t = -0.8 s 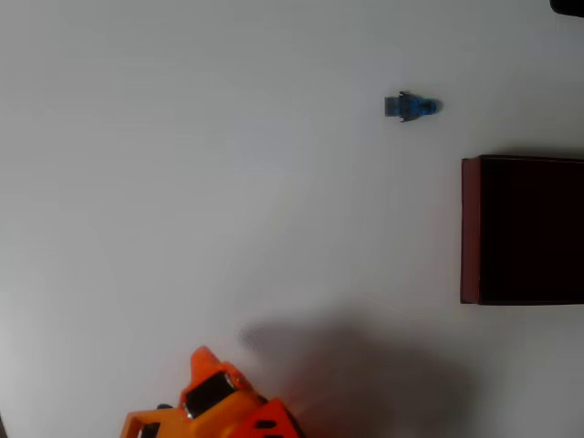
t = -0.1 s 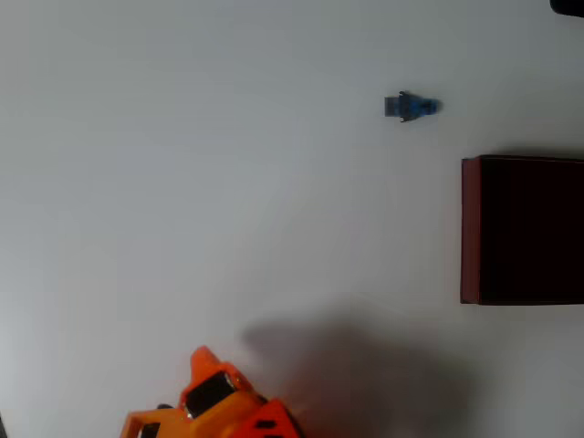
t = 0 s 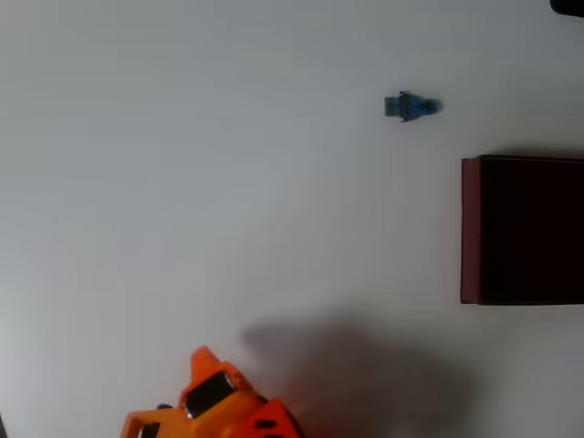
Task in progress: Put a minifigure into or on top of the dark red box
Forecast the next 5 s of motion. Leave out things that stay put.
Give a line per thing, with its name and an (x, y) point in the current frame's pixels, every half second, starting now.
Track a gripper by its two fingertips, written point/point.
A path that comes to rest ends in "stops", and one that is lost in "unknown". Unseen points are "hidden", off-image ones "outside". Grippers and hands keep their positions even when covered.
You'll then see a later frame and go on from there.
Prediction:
gripper: (207, 351)/(207, 351) (207, 351)/(207, 351) (204, 350)/(199, 340) (190, 318)/(203, 291) (253, 235)/(256, 202) (319, 178)/(321, 149) (350, 125)/(346, 102) (401, 126)/(397, 112) (411, 111)/(406, 85) (430, 122)/(428, 91) (420, 116)/(419, 84)

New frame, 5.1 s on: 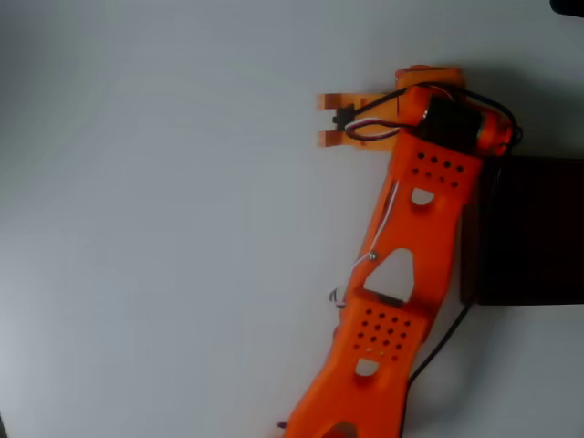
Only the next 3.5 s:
blue minifigure: hidden (411, 103) hidden hidden hidden (541, 237) stops
gripper: (419, 115)/(418, 83) (423, 123)/(424, 105) (423, 128)/(423, 120) (533, 169)/(540, 162) (550, 250)/(565, 243) (529, 250)/(549, 236) (252, 321)/(251, 307) (154, 400)/(154, 400)

